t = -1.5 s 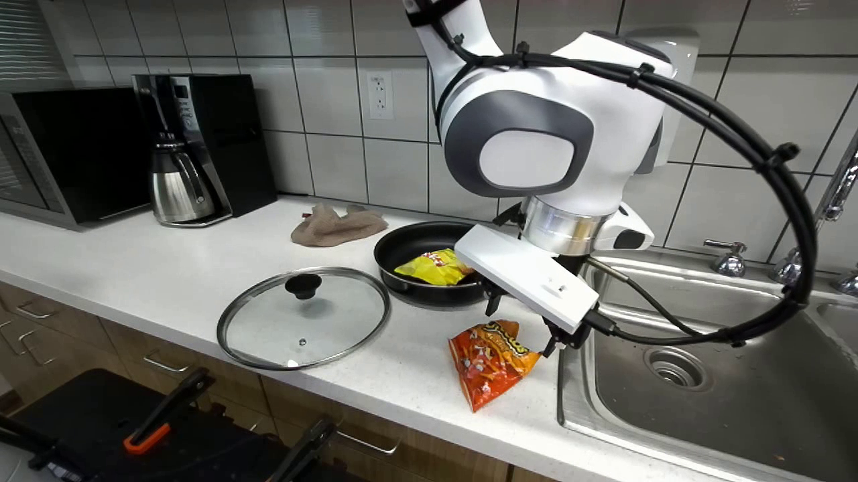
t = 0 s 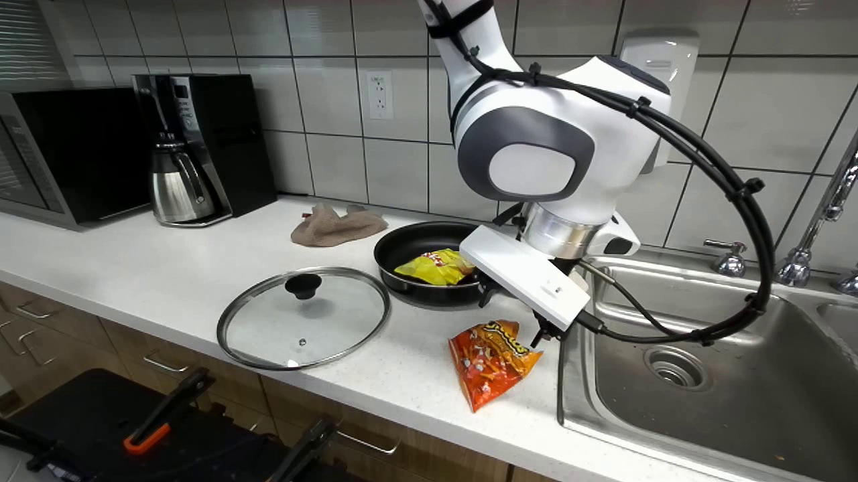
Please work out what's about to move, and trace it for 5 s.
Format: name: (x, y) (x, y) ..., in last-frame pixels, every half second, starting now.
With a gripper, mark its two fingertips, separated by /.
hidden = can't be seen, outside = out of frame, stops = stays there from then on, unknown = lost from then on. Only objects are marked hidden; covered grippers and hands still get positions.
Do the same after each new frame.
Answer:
orange Cheetos bag: (491, 361) (491, 363) (492, 364) (492, 365) (495, 361) (506, 341) (507, 304) (503, 269) (487, 256) (470, 242) (458, 233)
gripper: (535, 344)/(485, 310) (532, 347)/(480, 314) (531, 352)/(485, 323) (513, 346)/(498, 337) (508, 340)/(507, 340) (519, 318)/(518, 318) (521, 282)/(520, 281) (519, 245)/(518, 245) (507, 227)/(506, 226) (488, 221)/(488, 221) (462, 218)/(462, 218)

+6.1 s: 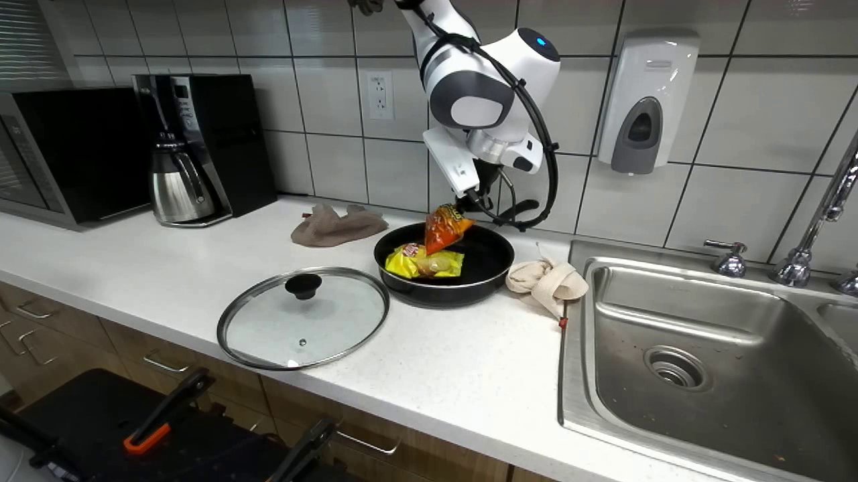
orange Cheetos bag: (445, 229) (468, 235) (469, 241) (472, 248) (475, 254) stops
gripper: (458, 216)/(457, 215) (478, 223)/(478, 222) (480, 228)/(479, 227) (489, 237)/(475, 219) (502, 236)/(478, 205) (496, 229)/(464, 201) (474, 239)/(436, 214) (425, 246)/(383, 223) (413, 246)/(370, 225) (402, 244)/(358, 224) (355, 247)/(307, 229)

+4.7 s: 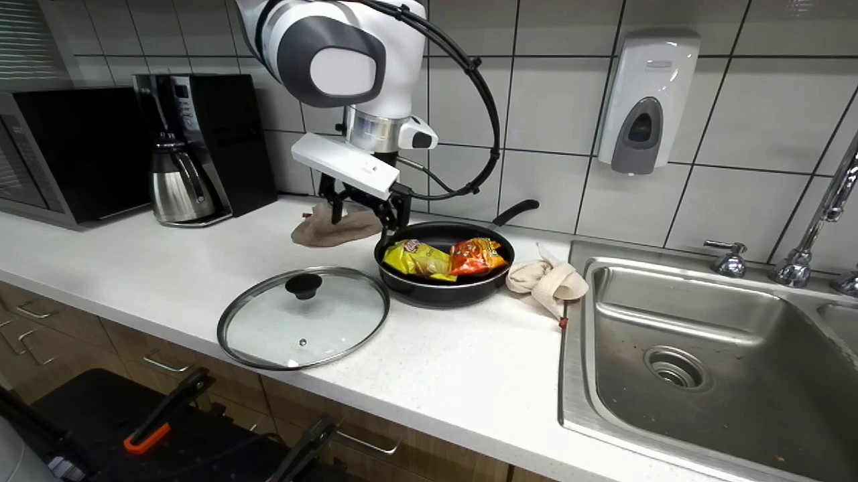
glass lid with black knob: (304, 317) (304, 317) (304, 317) (304, 317) (304, 317) (304, 317) (304, 317) (307, 316) (303, 307) (294, 283) (294, 266)
gripper: (383, 243)/(337, 225) (341, 257)/(290, 243) (343, 277)/(290, 271) (343, 281)/(291, 277) (332, 279)/(280, 277) (332, 284)/(280, 286) (333, 284)/(282, 289) (326, 288)/(292, 292) (326, 278)/(292, 281) (313, 255)/(278, 257) (316, 239)/(282, 241)

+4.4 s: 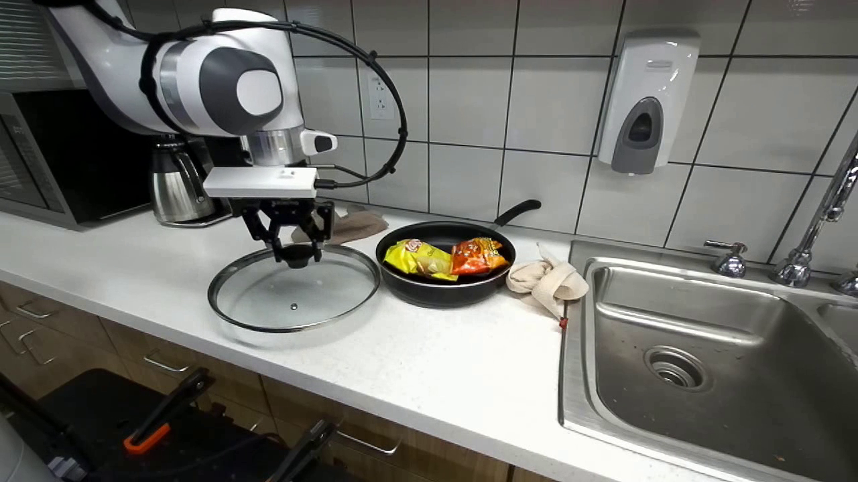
glass lid with black knob: (295, 287) (291, 270) (315, 249) (355, 241) (405, 238) (431, 240) (442, 240) (442, 239) (440, 238) (441, 241) (443, 245)
gripper: (316, 258)/(282, 260) (312, 243)/(278, 245) (335, 224)/(301, 225) (371, 214)/(338, 215) (423, 212)/(390, 213) (447, 214)/(416, 215) (461, 215)/(431, 215) (456, 218)/(427, 216) (456, 217)/(427, 215) (457, 218)/(429, 216) (460, 224)/(431, 221)

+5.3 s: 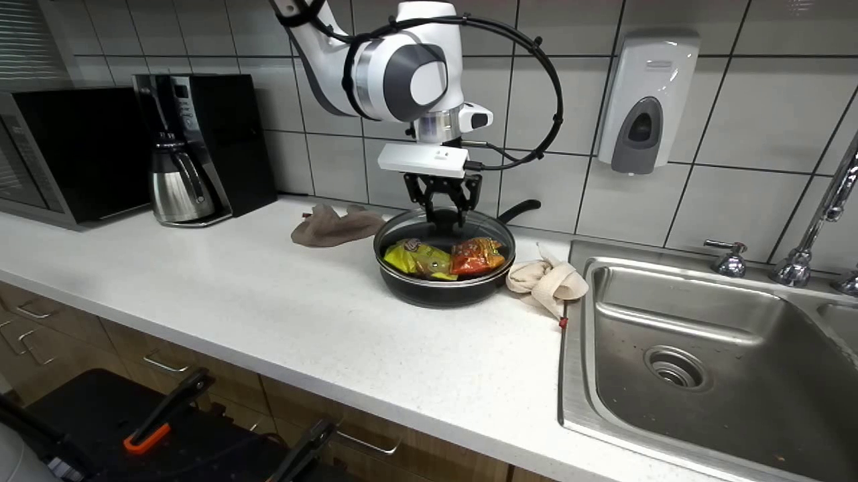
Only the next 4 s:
gripper: (461, 225)/(432, 222) (468, 218)/(429, 214) (470, 211)/(427, 207) (444, 200)/(403, 196) (414, 195)/(372, 191) (405, 212)/(361, 207) (382, 223)/(337, 213) (358, 236)/(314, 220) (353, 249)/(309, 231)

